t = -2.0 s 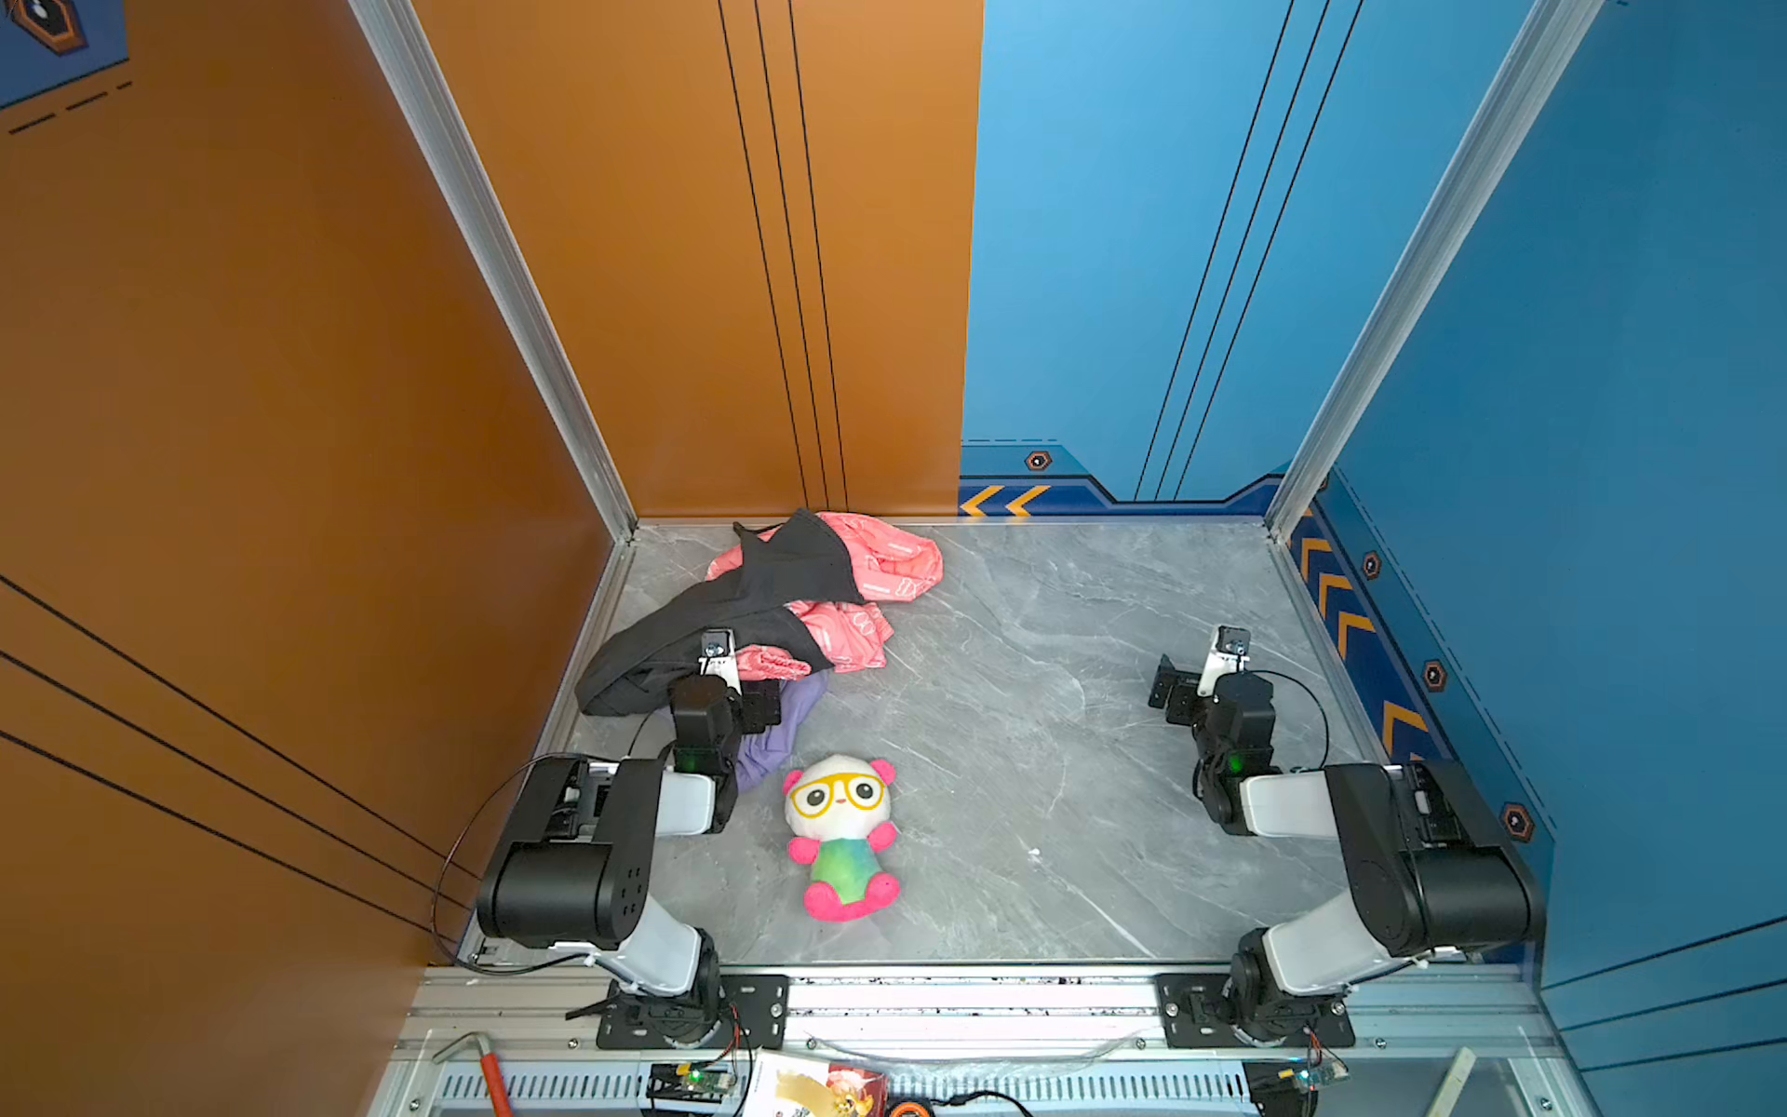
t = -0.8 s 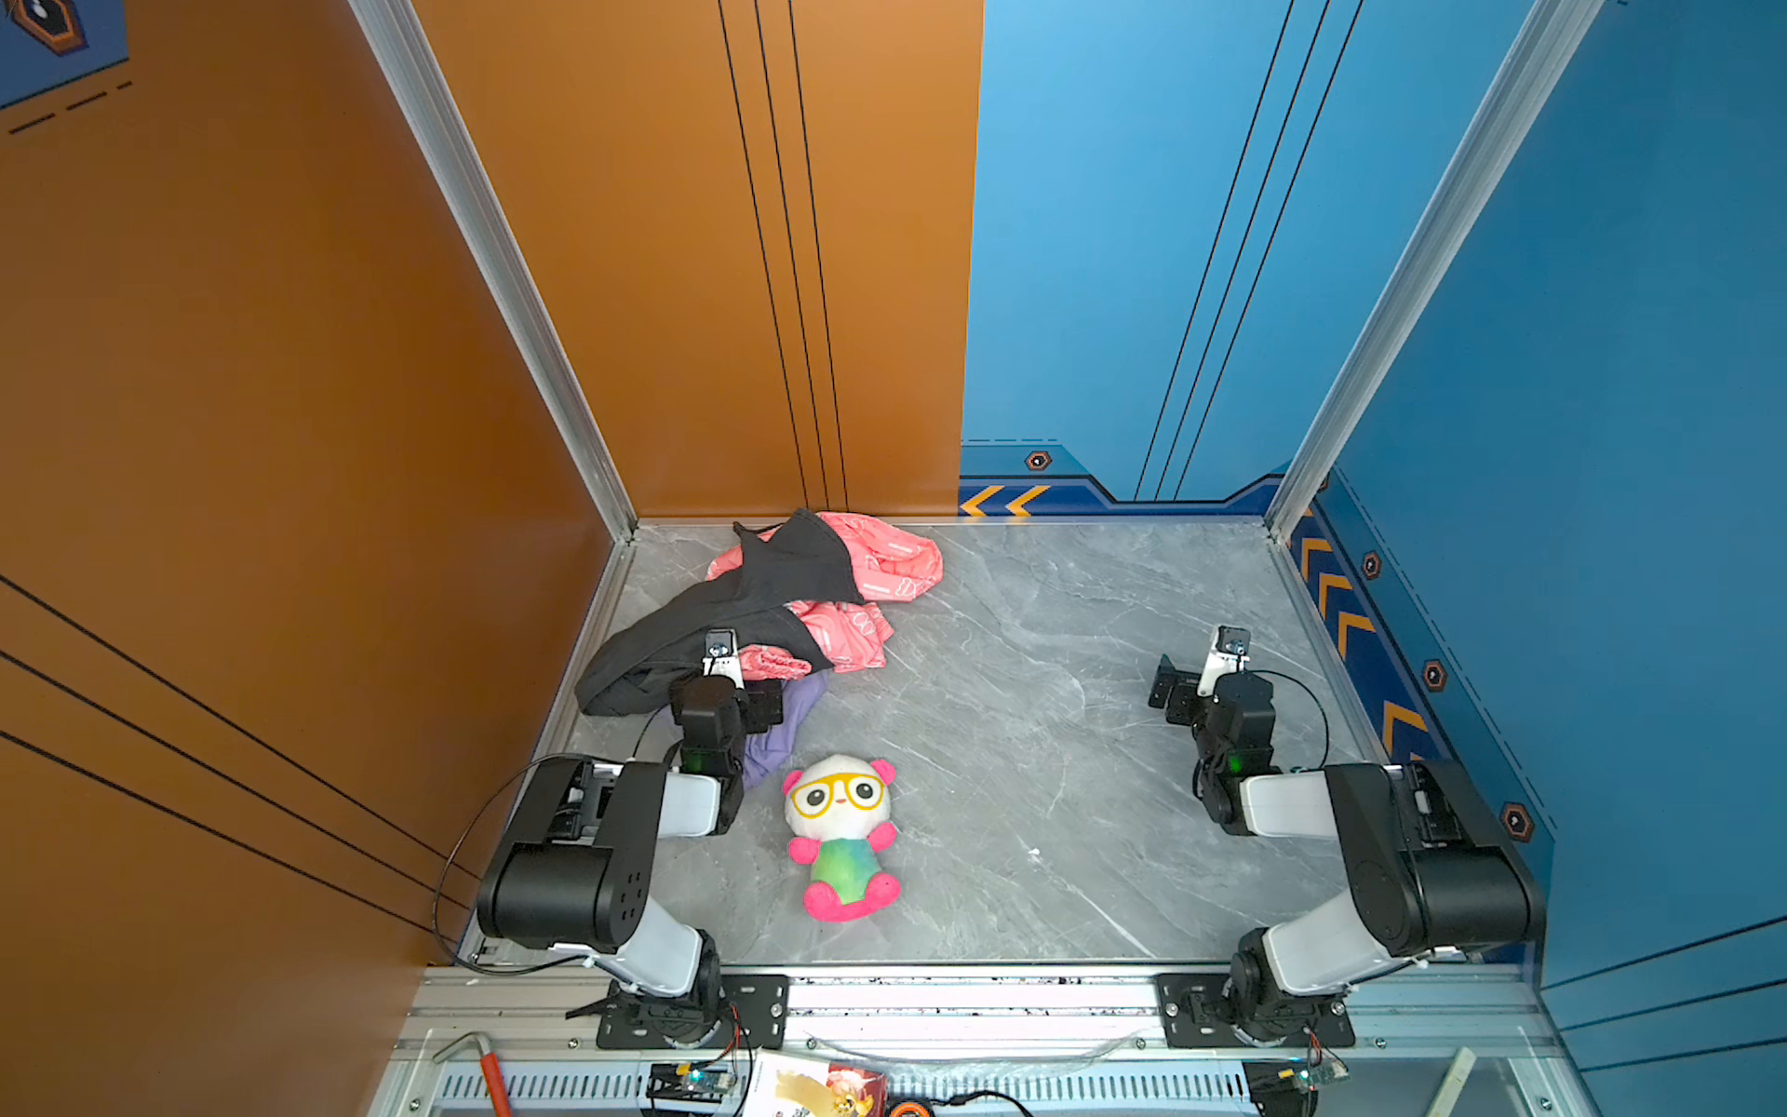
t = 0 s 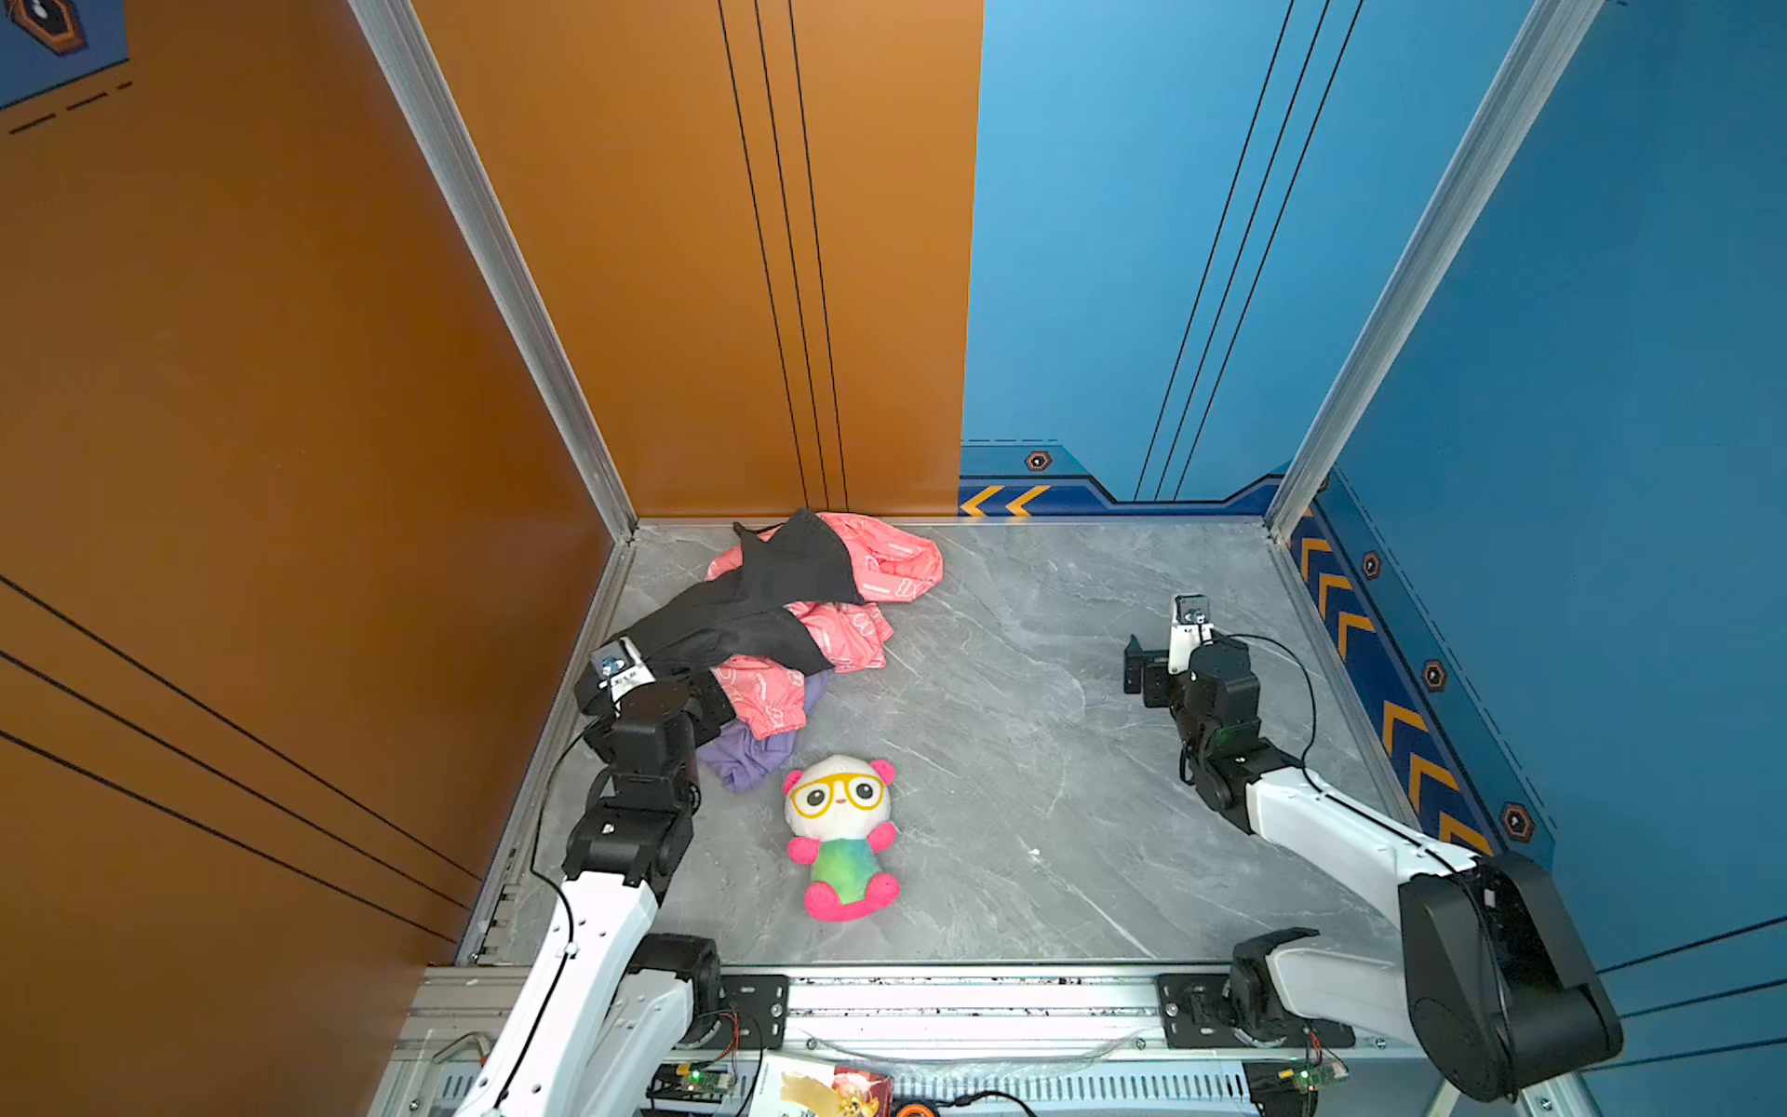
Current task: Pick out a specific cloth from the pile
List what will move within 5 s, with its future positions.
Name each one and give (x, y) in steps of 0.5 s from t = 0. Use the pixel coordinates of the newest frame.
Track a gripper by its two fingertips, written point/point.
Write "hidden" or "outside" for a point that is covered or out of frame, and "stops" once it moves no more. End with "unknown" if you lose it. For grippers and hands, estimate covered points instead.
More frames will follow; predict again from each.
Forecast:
purple cloth: (762, 720) (762, 720) (762, 720) (762, 720) (762, 709) (762, 679) (746, 639) (751, 600) (777, 550) (874, 537) (1017, 586)
dark grey cloth: (723, 614) (723, 614) (723, 614) (723, 614) (723, 614) (720, 606) (698, 586) (695, 572) (678, 610) (679, 600) (706, 593)
pink patterned cloth: (826, 609) (826, 609) (826, 609) (826, 609) (826, 609) (835, 592) (840, 570) (832, 531) (813, 512) (796, 570) (801, 555)
robot's left gripper: (624, 706)/(698, 669) (680, 761)/(723, 707) (705, 782)/(723, 733) (735, 779)/(746, 745) (744, 726)/(744, 724) (723, 646)/(724, 644) (708, 554)/(709, 552) (695, 489)/(696, 487) (717, 392)/(719, 390) (895, 361)/(896, 360) (1038, 445)/(1042, 444)
robot's right gripper: (1133, 640)/(1208, 636) (1070, 644)/(1139, 624) (1045, 661)/(1111, 635) (1037, 668)/(1101, 641) (1030, 670)/(1094, 642) (1013, 671)/(1075, 641) (1008, 663)/(1071, 634) (1007, 664)/(1070, 635) (1008, 663)/(1073, 634) (1027, 658)/(1094, 632) (1109, 596)/(1186, 593)

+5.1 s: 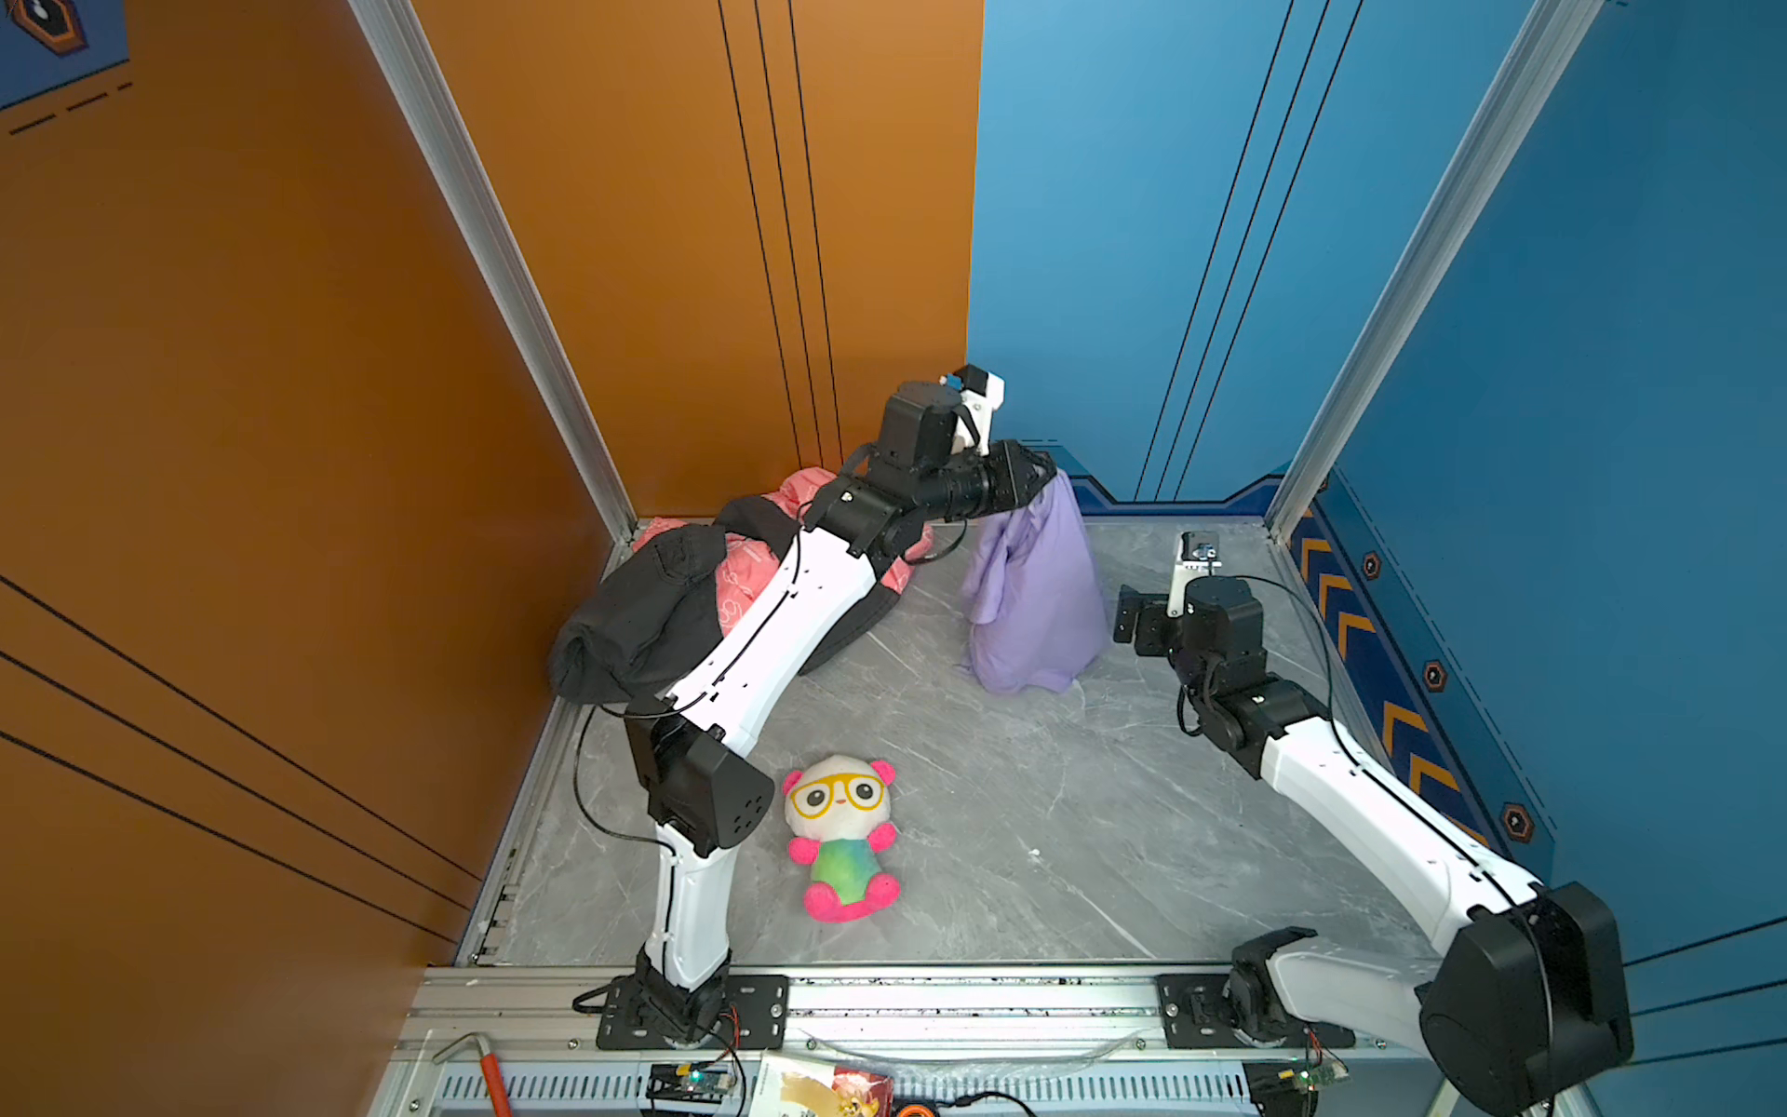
purple cloth: (1036, 592) (1021, 656) (1019, 665) (1019, 665) (1043, 645) (1152, 517) (1141, 600) (1136, 626) (1137, 627) stops
robot's left gripper: (1041, 471)/(1053, 467) (946, 521)/(1019, 524) (874, 513)/(952, 517) (862, 518)/(942, 523) (858, 519)/(938, 523) (854, 515)/(936, 519) (845, 521)/(925, 527) (802, 516)/(882, 514) (758, 529)/(837, 521) (757, 535)/(834, 523) (740, 548)/(815, 534)
robot's right gripper: (1123, 589)/(1200, 591) (1123, 591)/(1190, 599) (1026, 625)/(1081, 626) (1022, 651)/(1042, 654) (1087, 594)/(1088, 595) (1170, 432)/(1171, 433) (1212, 653)/(1237, 673) (1155, 546)/(1210, 581) (1051, 617)/(1111, 635) (1123, 644)/(1182, 671) (1142, 595)/(1201, 626)

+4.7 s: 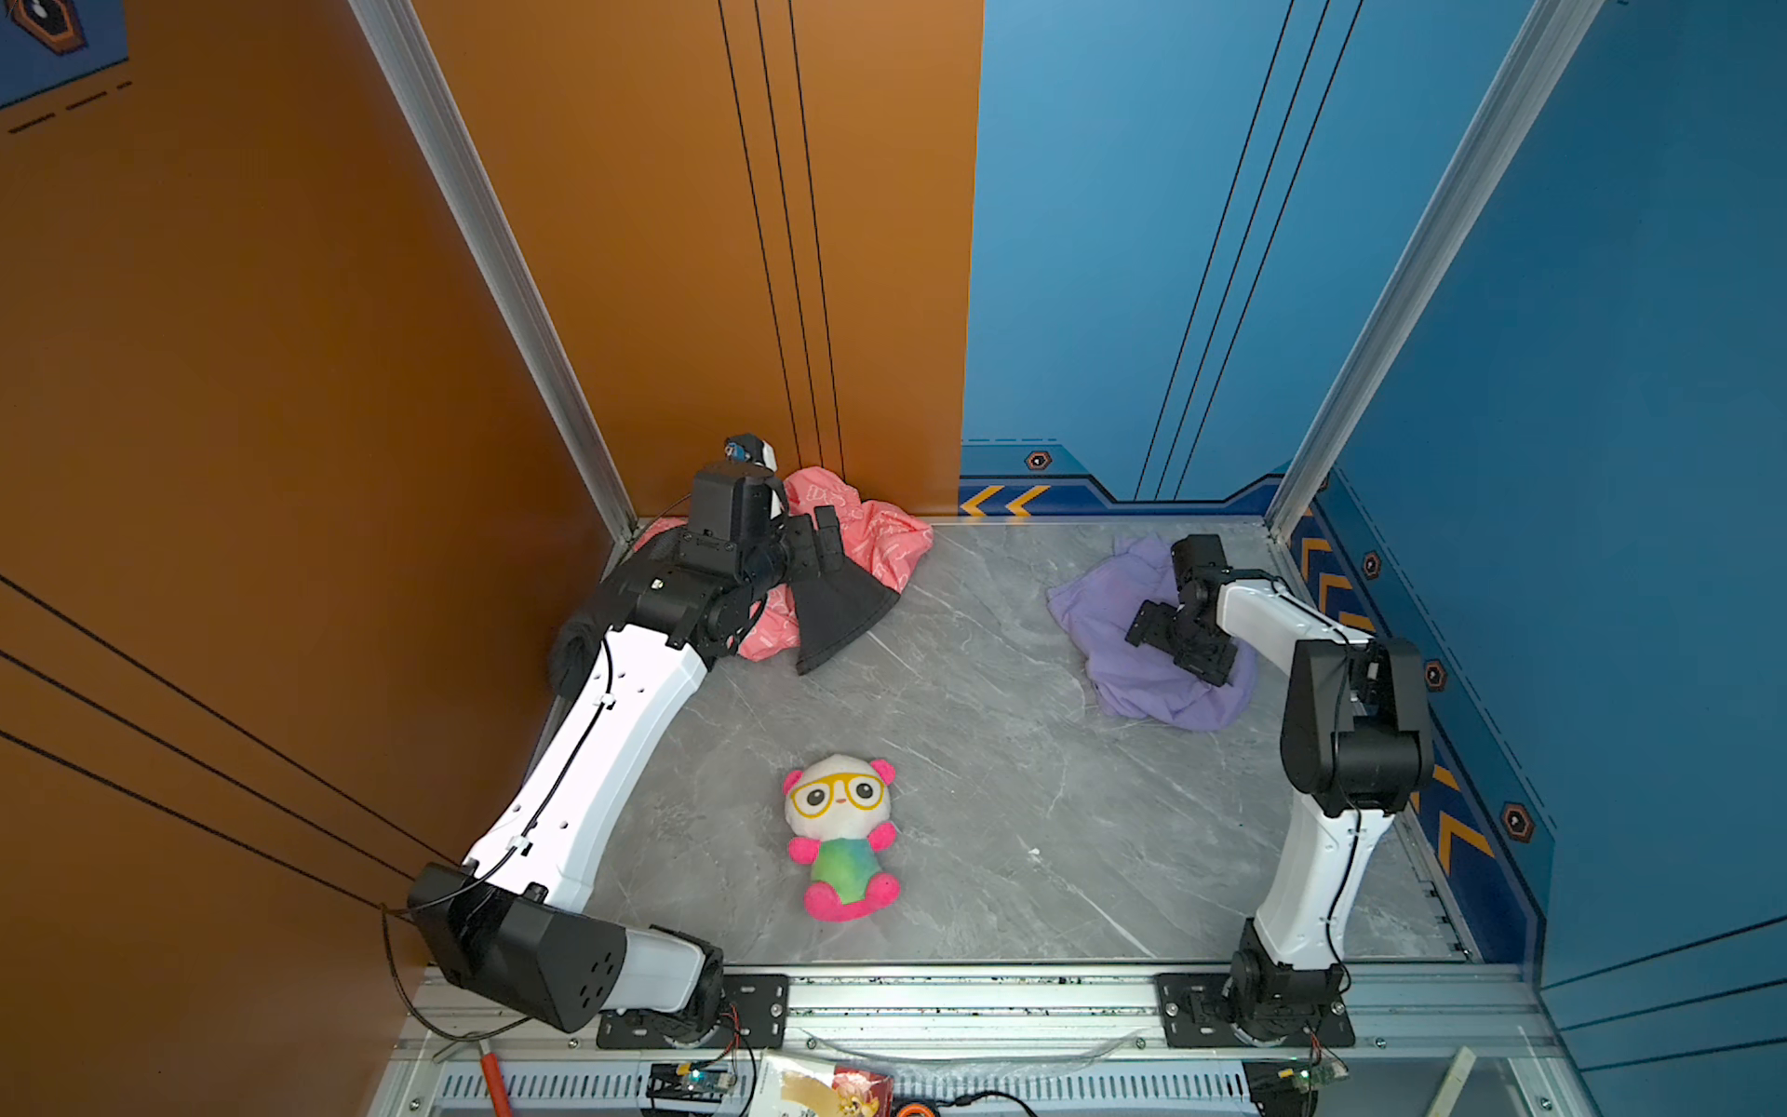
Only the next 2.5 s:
robot's left gripper: (759, 536)/(835, 524) (710, 586)/(784, 572) (675, 662)/(748, 645) (688, 685)/(758, 677) (703, 672)/(770, 672) (699, 668)/(766, 666)
robot's right gripper: (1138, 643)/(1197, 673) (1177, 536)/(1241, 568) (1187, 668)/(1259, 684) (1170, 674)/(1240, 682) (1156, 671)/(1223, 677) (1155, 666)/(1222, 672)

